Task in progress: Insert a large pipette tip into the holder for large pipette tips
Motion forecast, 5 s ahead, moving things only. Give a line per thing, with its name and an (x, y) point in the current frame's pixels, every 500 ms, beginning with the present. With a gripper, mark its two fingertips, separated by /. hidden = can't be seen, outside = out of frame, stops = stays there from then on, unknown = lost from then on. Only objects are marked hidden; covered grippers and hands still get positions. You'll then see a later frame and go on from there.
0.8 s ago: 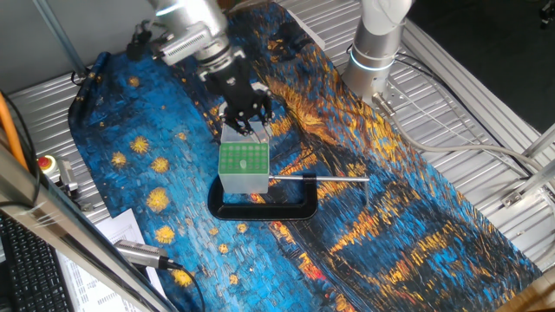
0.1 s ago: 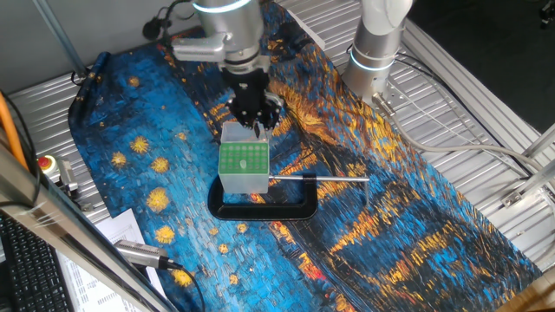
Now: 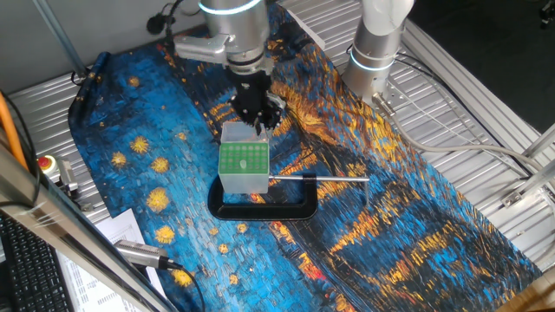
gripper: (269, 134)/(261, 132) (260, 140)/(260, 139) (258, 150)/(257, 149) (257, 164)/(252, 158) (257, 164)/(253, 158) (256, 155)/(251, 149) (252, 144)/(247, 139) (251, 140)/(246, 135) (250, 141)/(245, 136) (249, 142)/(246, 135) (229, 122)/(227, 117)

